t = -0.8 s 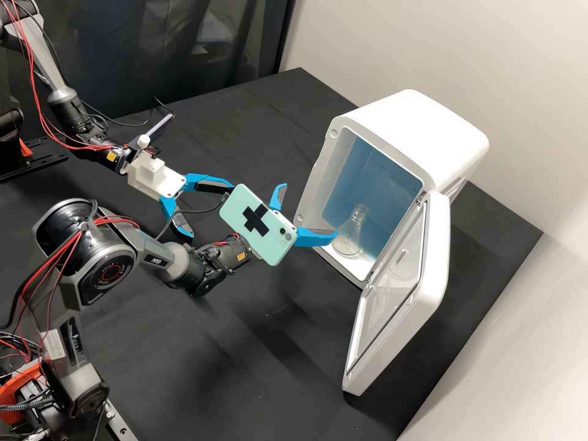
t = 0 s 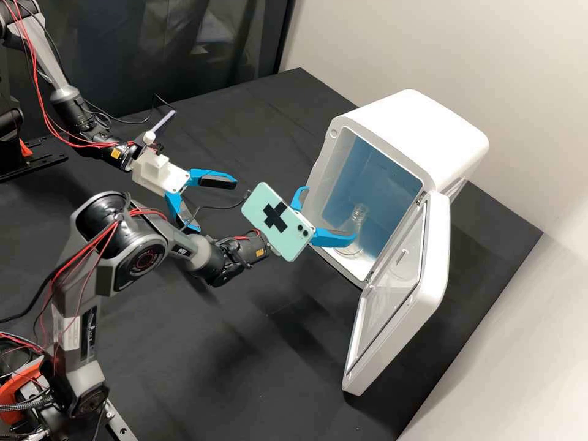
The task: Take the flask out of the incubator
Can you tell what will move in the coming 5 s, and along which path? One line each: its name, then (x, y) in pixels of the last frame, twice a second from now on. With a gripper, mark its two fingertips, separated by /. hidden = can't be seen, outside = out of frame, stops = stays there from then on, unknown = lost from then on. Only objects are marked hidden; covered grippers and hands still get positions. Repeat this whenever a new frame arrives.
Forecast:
right gripper: (307, 188)/(356, 235) (312, 183)/(362, 227) (317, 177)/(367, 219) (317, 190)/(365, 231) (319, 201)/(366, 248) (321, 200)/(368, 245) (324, 199)/(370, 243) (326, 198)/(371, 240) (330, 194)/(373, 236) (341, 192)/(384, 232) (339, 191)/(382, 228)

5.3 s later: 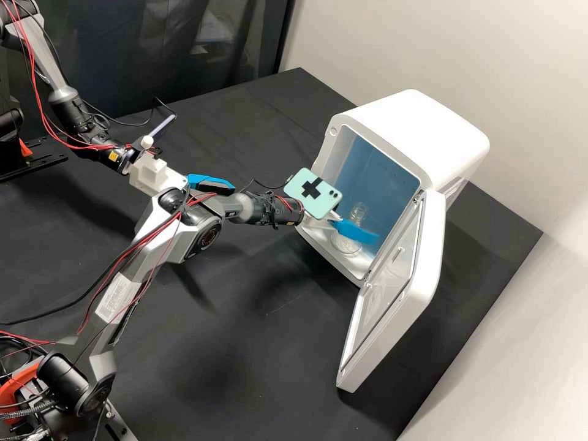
clear glass conical flask: (350, 232) (350, 232) (350, 232) (350, 232) (350, 232) (350, 232) (350, 232) (350, 231) (340, 233) (323, 239) (307, 244)
right gripper: (338, 198)/(379, 237) (341, 205)/(382, 244) (348, 195)/(391, 231) (348, 199)/(389, 234) (351, 206)/(383, 233) (353, 213)/(377, 232) (356, 219)/(372, 233) (356, 221)/(369, 232) (346, 222)/(360, 234) (329, 225)/(344, 237) (312, 227)/(328, 241)

